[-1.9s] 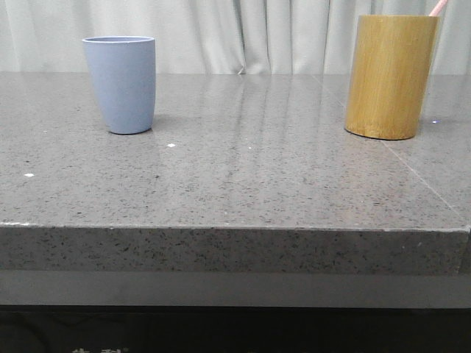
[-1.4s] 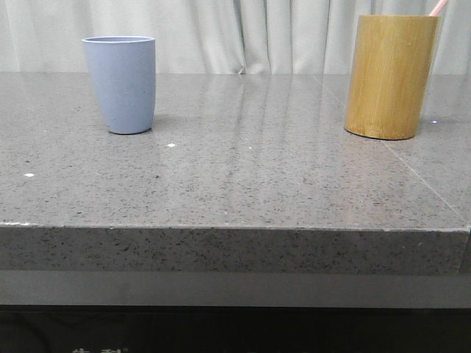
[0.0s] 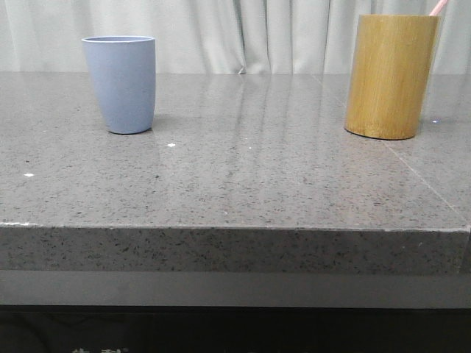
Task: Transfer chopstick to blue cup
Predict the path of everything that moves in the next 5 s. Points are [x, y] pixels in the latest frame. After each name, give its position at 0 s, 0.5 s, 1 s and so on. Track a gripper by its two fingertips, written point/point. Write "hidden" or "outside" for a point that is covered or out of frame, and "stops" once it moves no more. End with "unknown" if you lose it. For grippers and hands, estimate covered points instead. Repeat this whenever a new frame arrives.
blue cup: [122, 85] [122, 85] [122, 85] [122, 85] [122, 85] [121, 85] [169, 60] [234, 57] [255, 74] [254, 83] [253, 85]
black gripper: outside outside outside outside [66, 46]/[118, 51] [85, 61]/[99, 62] [131, 31]/[144, 33] [198, 30]/[211, 32] [220, 49]/[237, 51] [217, 59]/[241, 60] outside

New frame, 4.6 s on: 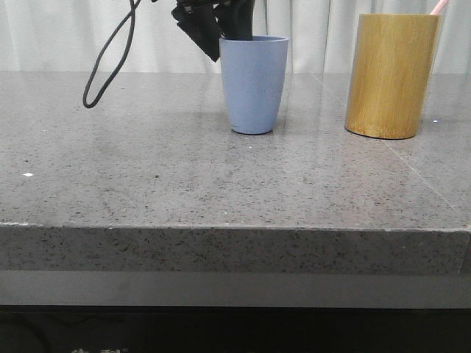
pink chopstick: [411, 49] [411, 49] [411, 49] [411, 49] [411, 49] [411, 49] [411, 49] hidden hidden [261, 7] [262, 26]

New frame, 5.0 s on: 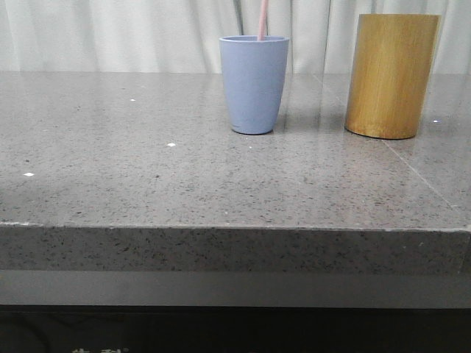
pink chopstick: [262, 26] [275, 40] [277, 43] stops

